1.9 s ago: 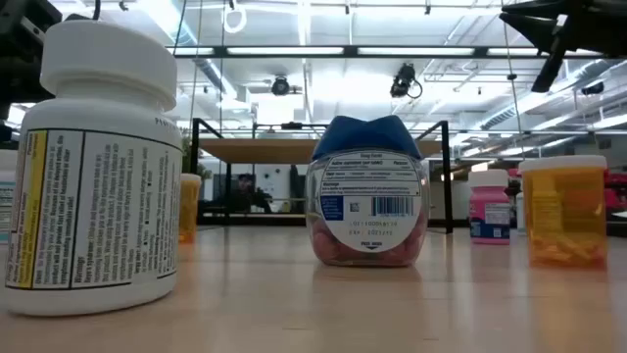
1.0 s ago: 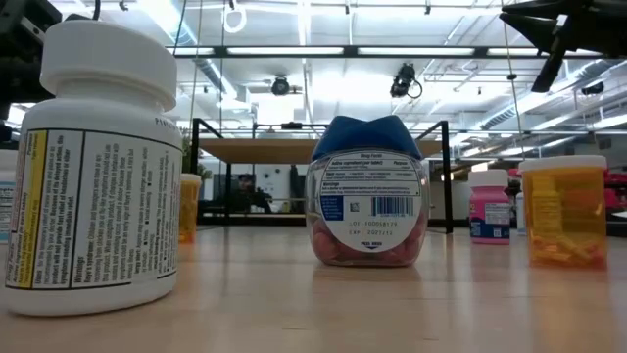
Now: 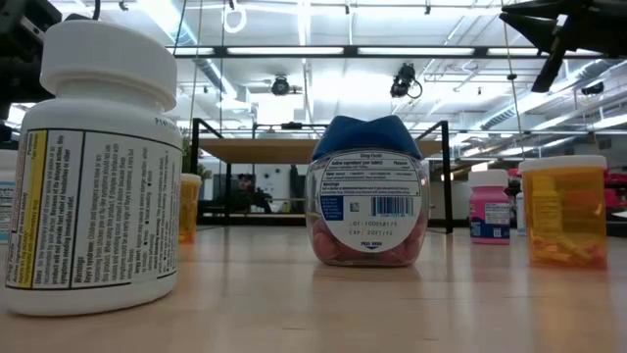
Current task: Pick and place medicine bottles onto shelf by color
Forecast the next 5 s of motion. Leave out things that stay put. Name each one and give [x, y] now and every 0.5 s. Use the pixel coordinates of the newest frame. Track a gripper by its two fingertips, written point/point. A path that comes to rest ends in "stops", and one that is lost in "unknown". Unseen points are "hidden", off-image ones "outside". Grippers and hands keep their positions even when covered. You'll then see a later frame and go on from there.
small white bottle with blue-striped label: [10, 204] [10, 204] [10, 204] [10, 204] [10, 204] [10, 204] [10, 204] [10, 204] [10, 204] [10, 204] [28, 189]
robot's left gripper: [155, 84]/[151, 81] [158, 60]/[156, 57] [177, 44]/[168, 25] [113, 63]/[83, 30] [106, 93]/[72, 63] [97, 92]/[68, 61] [23, 135]/outside [34, 158]/outside [16, 185]/outside [18, 186]/outside [10, 185]/outside
robot's right gripper: [500, 12]/[498, 16] [500, 9]/[499, 14] [489, 37]/[489, 41] [470, 74]/[469, 78] [464, 51]/[462, 71] [431, 14]/[429, 44] [422, 26]/[422, 54] [425, 34]/[424, 60] stops

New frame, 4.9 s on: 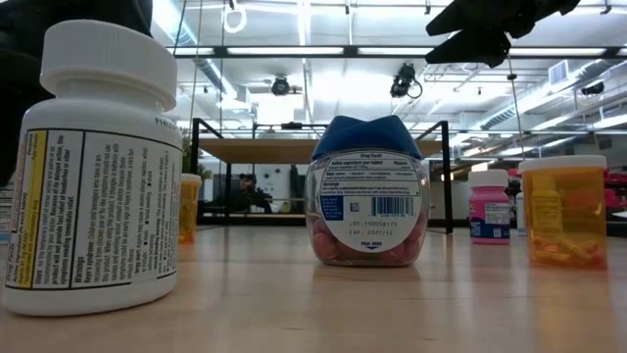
small white bottle with blue-striped label: [10, 204] [101, 130] [191, 65] [187, 149] [184, 217] stops
robot's left gripper: [9, 185]/outside [69, 148]/[60, 138] [185, 63]/[183, 49] [223, 86]/[220, 79] [237, 89]/[238, 83] [191, 94]/[183, 76] [201, 115]/[180, 99] [192, 162]/[167, 147] [189, 188]/[163, 177] [193, 188]/[171, 180] [190, 188]/[169, 182]

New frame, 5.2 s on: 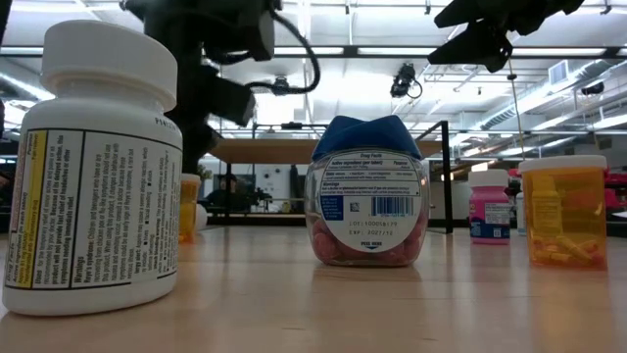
amber pill bottle with white cap: [180, 209] [180, 209] [181, 209] [207, 151] [233, 93] [233, 113] [239, 128] [240, 134] stops
robot's left gripper: [176, 205]/[153, 204] [190, 193]/[171, 188] [193, 194]/[177, 193] [182, 171]/[162, 166] [242, 91]/[237, 82] [241, 92]/[238, 87] [242, 117]/[241, 115] [243, 116]/[242, 115] [246, 113]/[247, 115] [228, 110]/[227, 106] [252, 114]/[261, 113]
robot's right gripper: [435, 27]/[429, 62] [434, 27]/[429, 62] [434, 27]/[429, 62] [434, 28]/[429, 62] [431, 21]/[426, 58] [431, 20]/[426, 57] [430, 17]/[425, 54] [430, 17]/[425, 54] [430, 17]/[425, 54] [429, 16]/[425, 54] [424, 5]/[421, 47]

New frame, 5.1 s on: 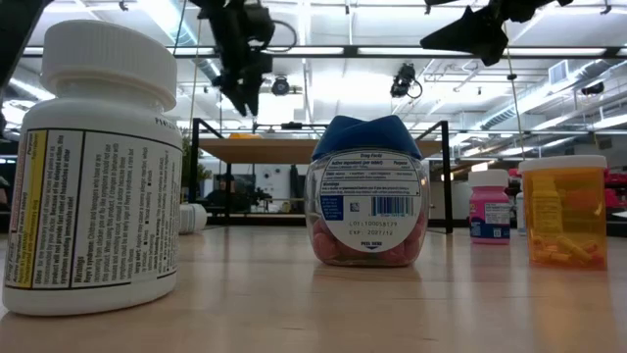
amber pill bottle with white cap: [244, 136] [242, 136] [241, 136] [282, 99] [318, 69] [325, 75] [300, 90] [290, 103] [280, 116] [274, 123] [274, 123]
robot's left gripper: [244, 118]/[255, 117] [248, 143]/[258, 142] [249, 146]/[256, 146] [267, 120]/[273, 118] [325, 69]/[332, 58] [324, 76]/[333, 68] [292, 93]/[305, 87] [269, 124]/[283, 118] [268, 128]/[285, 122] [264, 117]/[285, 109] [251, 58]/[269, 51]

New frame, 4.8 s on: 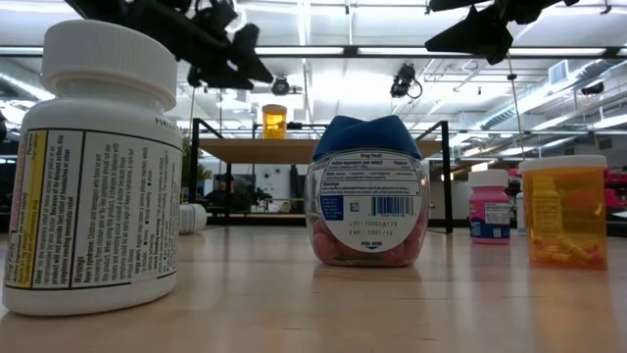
amber pill bottle with white cap: [274, 123] [274, 123] [274, 123] [274, 123] [271, 125] [266, 127] [262, 130] stops
robot's left gripper: [254, 87]/[273, 80] [284, 35]/[292, 28] [306, 88]/[306, 88] [299, 125]/[300, 125] [283, 134]/[283, 135] [277, 137]/[277, 137] [270, 140]/[270, 140] [284, 132]/[285, 132] [284, 148]/[284, 148] [285, 153]/[286, 154] [293, 134]/[293, 135]

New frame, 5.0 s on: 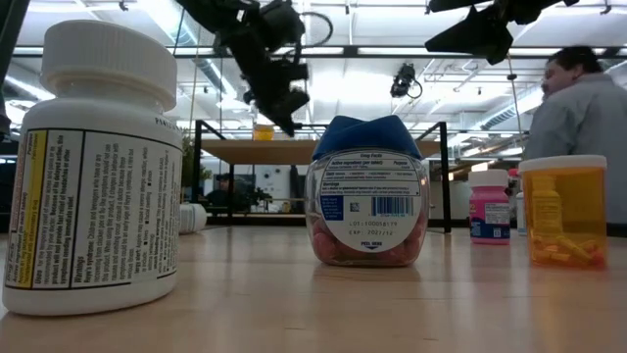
robot's left gripper: [293, 134]/[293, 135] [302, 81]/[302, 81] [301, 105]/[301, 105] [292, 133]/[292, 133] [283, 138]/[283, 138] [279, 138]/[279, 138] [299, 104]/[299, 105] [250, 98]/[252, 98] [243, 76]/[254, 69] [181, 112]/[200, 104] [135, 145]/[163, 143]
robot's right gripper: [429, 12]/[426, 49] [429, 10]/[426, 49] [428, 6]/[424, 45] [429, 8]/[424, 45] [429, 8]/[424, 45] [429, 8]/[424, 45] [429, 9]/[424, 45] [429, 9]/[424, 46] [434, 8]/[427, 47] [451, 17]/[438, 57] [440, 32]/[428, 59]

